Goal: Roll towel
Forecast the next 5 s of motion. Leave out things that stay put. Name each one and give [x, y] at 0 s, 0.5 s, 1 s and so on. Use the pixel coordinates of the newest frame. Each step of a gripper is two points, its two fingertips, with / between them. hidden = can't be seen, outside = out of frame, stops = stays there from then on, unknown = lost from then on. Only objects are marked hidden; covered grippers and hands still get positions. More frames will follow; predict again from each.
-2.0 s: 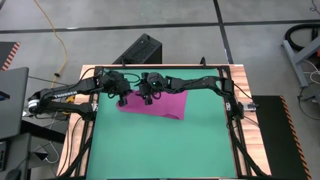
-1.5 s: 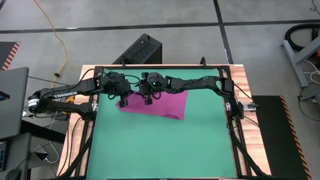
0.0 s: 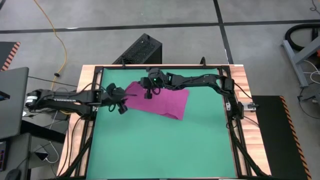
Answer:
magenta towel: [157, 100] [157, 100] [157, 100] [158, 99] [154, 92] [148, 82] [142, 71] [153, 84] [149, 94] [149, 75] [149, 67]
robot's left gripper: [127, 95]/[128, 98] [121, 91]/[124, 96] [120, 92]/[123, 96] [123, 94]/[124, 94] [125, 85]/[125, 85] [118, 61]/[118, 61] [118, 53]/[118, 53] [124, 74]/[124, 74] [127, 78]/[127, 78] [126, 41]/[126, 41] [131, 63]/[131, 63]
robot's right gripper: [138, 82]/[138, 82] [139, 82]/[139, 82] [138, 83]/[138, 83] [138, 82]/[138, 82] [143, 65]/[143, 65] [148, 56]/[148, 56] [152, 52]/[152, 52] [160, 71]/[160, 71] [162, 76]/[162, 76] [166, 41]/[166, 41] [157, 66]/[157, 66]

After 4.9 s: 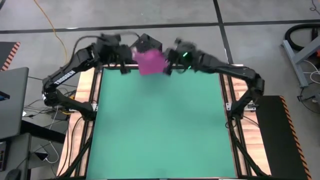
magenta towel: [150, 61] [148, 87] [151, 100] [150, 98] [149, 95] [148, 93] [147, 91] [147, 93] [150, 109] [150, 111] [150, 114]
robot's left gripper: [132, 51]/[132, 51] [131, 97]/[131, 97] [134, 119]/[134, 119] [135, 132]/[135, 132] [134, 83]/[134, 83] [125, 31]/[125, 31] [126, 51]/[126, 51] [127, 100]/[127, 100] [130, 124]/[130, 124] [133, 129]/[133, 129] [133, 133]/[133, 133]
robot's right gripper: [160, 54]/[160, 54] [156, 97]/[156, 97] [160, 124]/[160, 124] [162, 131]/[162, 131] [161, 81]/[161, 81] [165, 34]/[165, 34] [158, 54]/[158, 54] [157, 101]/[157, 101] [157, 126]/[157, 126] [157, 132]/[157, 132] [158, 139]/[158, 139]

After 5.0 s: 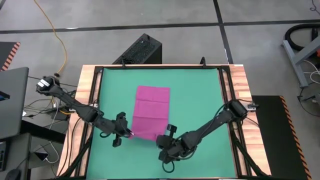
magenta towel: [150, 114] [150, 116] [150, 118] stops
robot's left gripper: [133, 133]/[133, 133] [130, 135]/[130, 135] [133, 145]/[133, 145] [135, 152]/[135, 152] [135, 152]/[135, 152] [135, 152]/[135, 152] [135, 155]/[135, 155] [136, 145]/[136, 145] [137, 143]/[137, 143] [137, 141]/[137, 141] [132, 137]/[132, 138]
robot's right gripper: [158, 139]/[158, 139] [157, 145]/[157, 145] [159, 148]/[159, 148] [162, 151]/[162, 149] [161, 156]/[162, 148] [159, 152]/[160, 147] [163, 150]/[163, 150] [163, 145]/[163, 145] [165, 144]/[165, 144] stops

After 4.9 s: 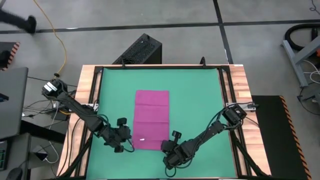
robot's left gripper: [132, 137]/[132, 138] [133, 141]/[133, 141] [134, 141]/[133, 144] [137, 144]/[137, 145] [136, 143]/[136, 143] [135, 141]/[135, 141] stops
robot's right gripper: [166, 144]/[166, 144] [166, 145]/[166, 144] [165, 144]/[165, 144] [165, 144]/[165, 144] [164, 144]/[165, 144] [164, 143]/[164, 140] [162, 152]/[163, 147] [159, 153]/[159, 148] [162, 151]/[162, 142] [166, 149]/[166, 141] [165, 145]/[165, 139]

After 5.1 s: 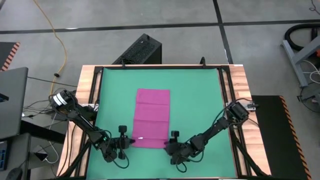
robot's left gripper: [136, 141]/[136, 141] [134, 143]/[134, 144] [135, 145]/[133, 149] [136, 140]/[134, 146] [134, 137]/[133, 140] [134, 140]/[134, 140] [135, 145]/[135, 145] [137, 141]/[137, 141] [139, 139]/[139, 139] [141, 136]/[141, 136] [140, 133]/[140, 133]
robot's right gripper: [165, 145]/[165, 140] [166, 141]/[166, 140] [166, 141]/[166, 140] [166, 141]/[166, 140] [165, 142]/[165, 141] [165, 145]/[165, 144] [164, 153]/[164, 152] [163, 152]/[163, 151] [164, 148]/[164, 147] [168, 143]/[168, 143] [171, 138]/[171, 138]

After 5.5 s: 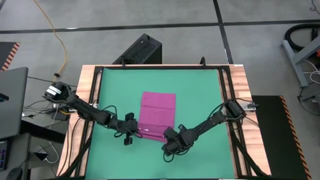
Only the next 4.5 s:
robot's right gripper: [171, 138]/[171, 138] [171, 139]/[171, 138] [170, 139]/[171, 138] [170, 139]/[171, 138] [170, 140]/[170, 139] [167, 143]/[168, 137] [165, 149]/[165, 143] [167, 146]/[167, 138] [169, 146]/[169, 139] [170, 143]/[170, 136]

